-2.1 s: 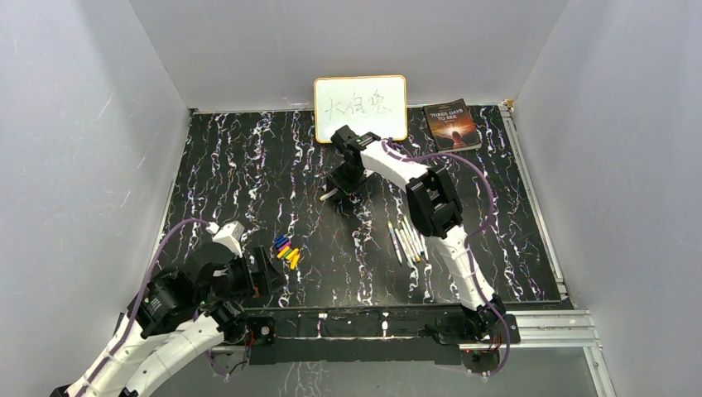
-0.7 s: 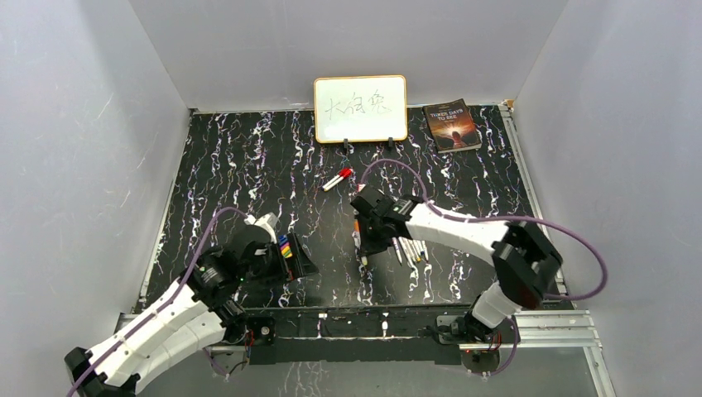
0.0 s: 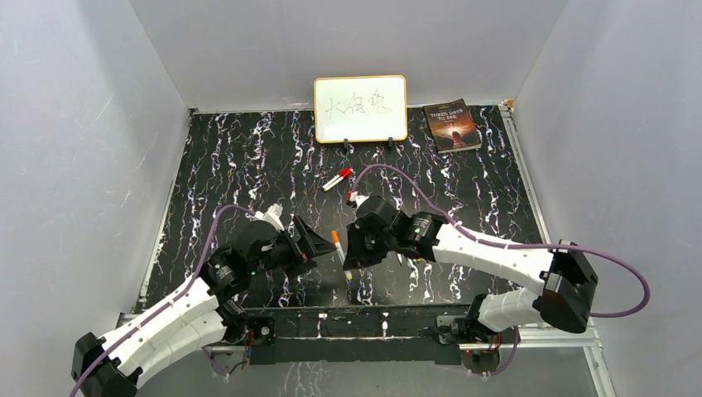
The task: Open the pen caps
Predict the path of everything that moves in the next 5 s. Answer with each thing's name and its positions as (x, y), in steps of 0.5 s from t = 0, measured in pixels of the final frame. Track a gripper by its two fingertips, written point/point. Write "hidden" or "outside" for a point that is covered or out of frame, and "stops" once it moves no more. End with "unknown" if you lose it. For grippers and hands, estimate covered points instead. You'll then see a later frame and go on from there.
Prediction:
white pen with yellow end: (343, 259) (333, 274) (329, 281) (329, 281) (329, 281) (329, 281) (330, 281) (331, 280) (332, 280) (335, 280) (343, 280)
orange pen cap: (335, 236) (319, 257) (319, 257) (319, 257) hidden hidden hidden hidden hidden hidden hidden
robot's left gripper: (316, 262)/(335, 246) (319, 257)/(334, 240) (323, 255)/(333, 245) (326, 255)/(331, 251) (329, 256)/(331, 254) (329, 258)/(333, 256) (331, 258)/(333, 256) (336, 257)/(338, 255) (336, 256)/(338, 254) (341, 257)/(343, 255) (349, 250)/(351, 249)
robot's right gripper: (345, 266)/(348, 265) (334, 286)/(336, 285) (332, 287)/(335, 286) (332, 288)/(335, 287) (333, 289)/(336, 288) (332, 288)/(335, 287) (329, 288)/(337, 285) (322, 285)/(336, 280) (325, 279)/(328, 278) (328, 283)/(332, 282) (335, 278)/(338, 277)

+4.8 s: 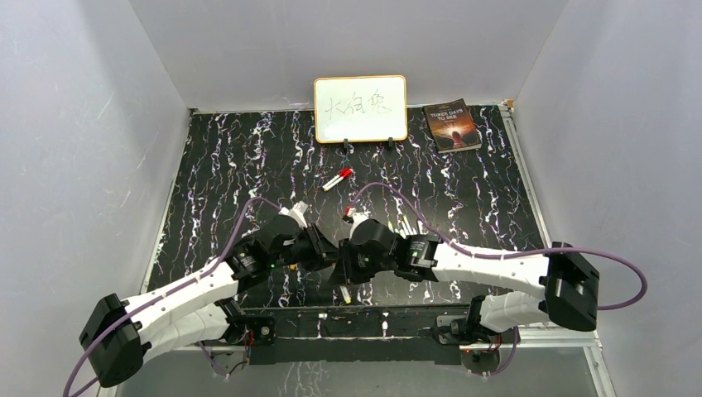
white pen with yellow end: (340, 281) (347, 278) (355, 293) (365, 299) (377, 276) (387, 246) (389, 239) (387, 235) (389, 237) (389, 238) (388, 243)
orange pen cap: hidden hidden (326, 230) (320, 234) (313, 241) (310, 246) (310, 246) (309, 249) stops
robot's left gripper: (343, 255)/(345, 254) (350, 250)/(352, 248) (335, 230)/(337, 228) (327, 227)/(329, 225) (317, 239)/(319, 237) (316, 241)/(318, 239) stops
robot's right gripper: (330, 282)/(334, 282) (336, 277)/(339, 276) (342, 298)/(345, 298) (354, 301)/(357, 300) (368, 269)/(372, 268) (386, 245)/(390, 244) (387, 241)/(391, 240) (383, 238)/(387, 237) (387, 241)/(390, 240) stops

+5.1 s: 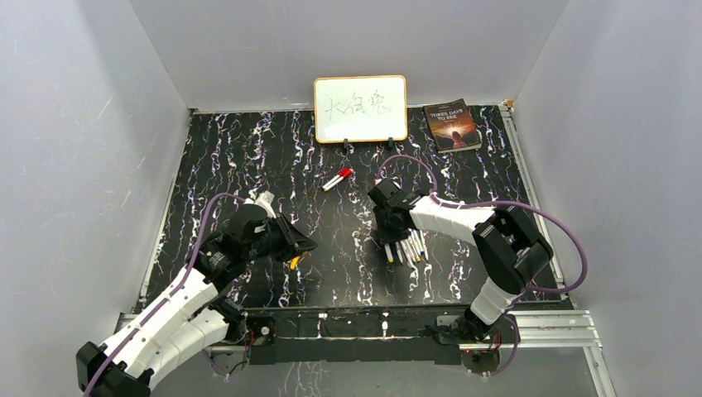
orange pen cap: (307, 251) (306, 253) (304, 256) hidden hidden (298, 265) stops
robot's left gripper: (314, 245)/(316, 243) (313, 246)/(315, 244) (306, 248)/(309, 246) (296, 252)/(299, 251) (303, 260)/(306, 260) (301, 263)/(304, 263) (300, 263)/(303, 263) (297, 263)/(303, 263) (297, 263)/(302, 263) stops
robot's right gripper: (385, 241)/(392, 240) (385, 242)/(392, 240) (371, 225)/(394, 221) (372, 228)/(396, 225) (373, 235)/(397, 233) (375, 239)/(399, 237) (375, 241)/(399, 240) stops

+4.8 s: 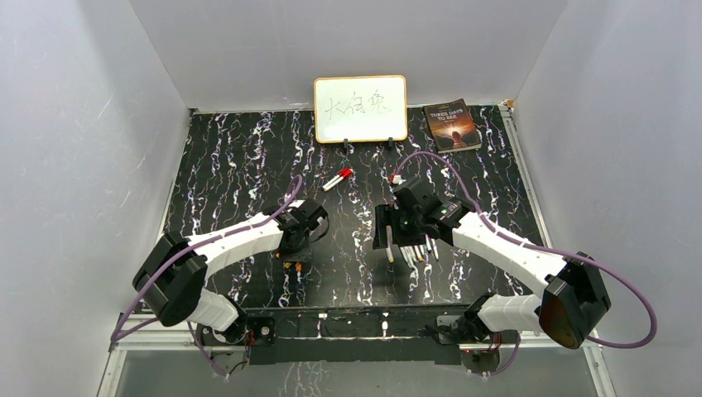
robot's left gripper: (292, 260)/(298, 260) (285, 252)/(308, 251) (283, 248)/(316, 246) (299, 236)/(332, 234) (316, 228)/(348, 227) (332, 211)/(363, 212) (315, 182)/(345, 186) (324, 187)/(340, 191) (328, 184)/(343, 187) (332, 184)/(340, 186) (332, 197)/(334, 197)
robot's right gripper: (375, 245)/(398, 243) (371, 244)/(401, 242) (371, 243)/(402, 241) (371, 244)/(401, 241) (382, 241)/(415, 237) (389, 232)/(420, 230) (392, 238)/(422, 240) stops

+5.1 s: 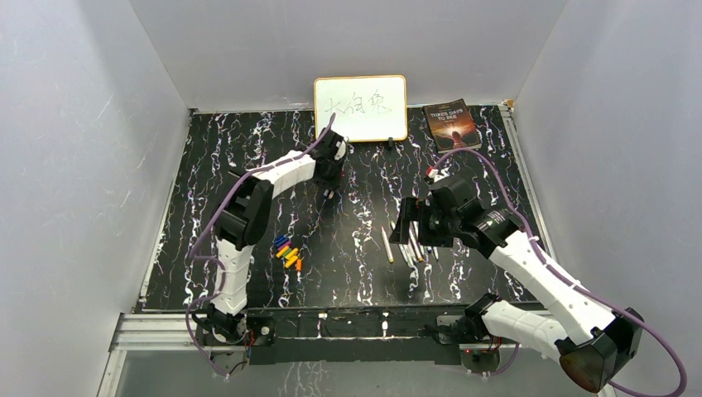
white pen with red cap: (333, 181) (340, 201) (346, 206) (345, 236) (344, 233) (345, 238) (348, 237) stops
white pen with red cap: (337, 183) (338, 210) (340, 218) (340, 218) (340, 218) (340, 218) (340, 218) (340, 218) (340, 218) hidden hidden
robot's left gripper: (333, 191)/(335, 191) (335, 216)/(337, 216) (343, 214)/(346, 215) (340, 225)/(343, 225) (336, 227)/(339, 227) (339, 225)/(341, 225) (344, 219)/(347, 218) (324, 232)/(350, 227) (327, 234)/(355, 233) (343, 236)/(356, 238) (349, 236)/(350, 236)
robot's right gripper: (391, 239)/(420, 241) (380, 235)/(409, 239) (367, 223)/(394, 229) (353, 200)/(376, 211) (358, 213)/(378, 224) (367, 232)/(386, 241) (372, 232)/(387, 235) (370, 229)/(388, 233) (376, 231)/(392, 235) (380, 233)/(393, 236) (382, 234)/(395, 237)

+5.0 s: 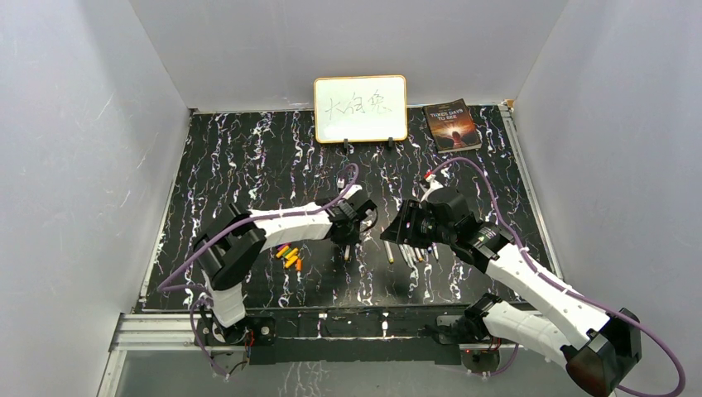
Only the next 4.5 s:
white pen with red cap: (350, 241) (362, 243) (369, 243) (370, 243) (370, 243) (370, 243) (370, 244) (368, 243) (365, 242) (362, 242)
robot's left gripper: (348, 240)/(349, 240) (363, 241)/(364, 241) (371, 241)/(372, 241) (371, 241)/(372, 241) (372, 241)/(373, 241) (371, 241)/(373, 241) (371, 241)/(373, 241) (356, 241)/(382, 240) (361, 244)/(384, 243) (368, 244)/(382, 243)
robot's right gripper: (382, 235)/(395, 237) (375, 230)/(389, 234) (372, 223)/(386, 229) (373, 224)/(385, 230) (369, 225)/(378, 230) (361, 226)/(369, 230) (363, 228)/(366, 229) (362, 225)/(365, 226) (355, 225)/(358, 227) (352, 226)/(355, 227)

